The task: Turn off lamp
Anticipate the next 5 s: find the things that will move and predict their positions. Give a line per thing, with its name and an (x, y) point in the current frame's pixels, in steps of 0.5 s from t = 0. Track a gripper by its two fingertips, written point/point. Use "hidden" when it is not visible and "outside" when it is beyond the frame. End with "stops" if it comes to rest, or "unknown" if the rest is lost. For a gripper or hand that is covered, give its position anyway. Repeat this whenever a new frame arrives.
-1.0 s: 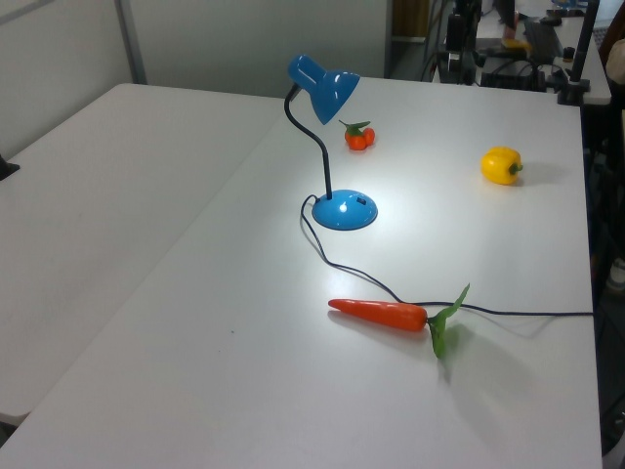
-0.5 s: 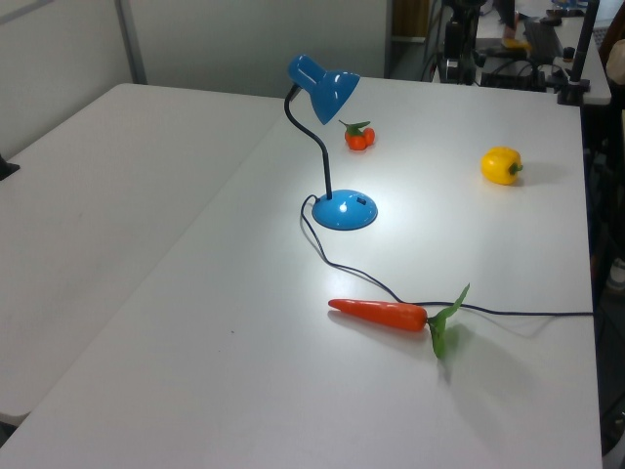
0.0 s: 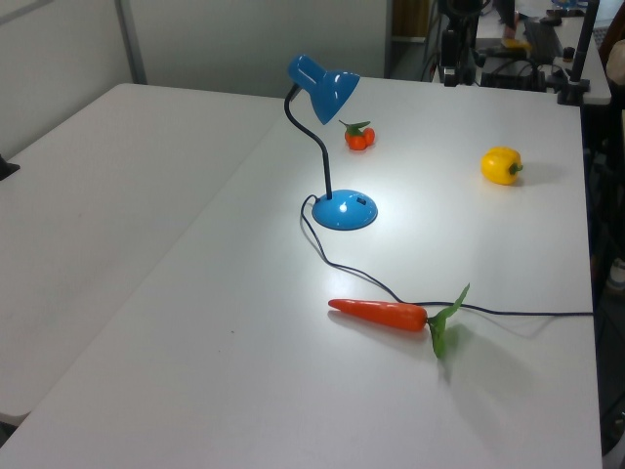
robot gripper: (450, 85)/(450, 82) (453, 87)/(453, 84) (454, 84)/(454, 81) (433, 110)/(433, 108) (417, 145)/(417, 142) (398, 175)/(399, 172) (375, 197)/(376, 194) (362, 203)/(363, 200) (363, 203)/(364, 200) (384, 198)/(385, 195) (406, 179)/(407, 176)

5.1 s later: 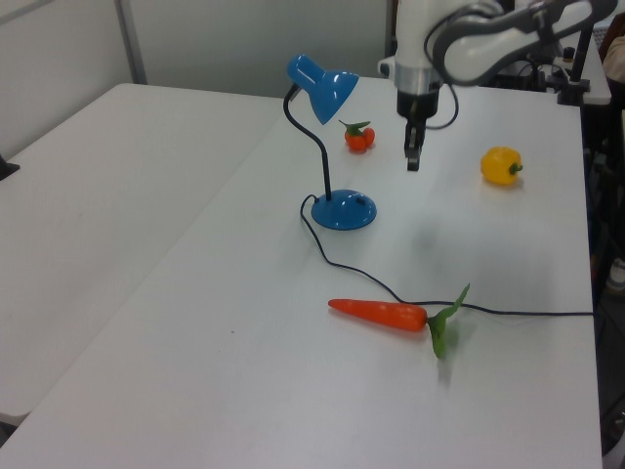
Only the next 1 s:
robot gripper: (412, 170)/(413, 167) (432, 117)/(432, 114) (447, 87)/(447, 84)

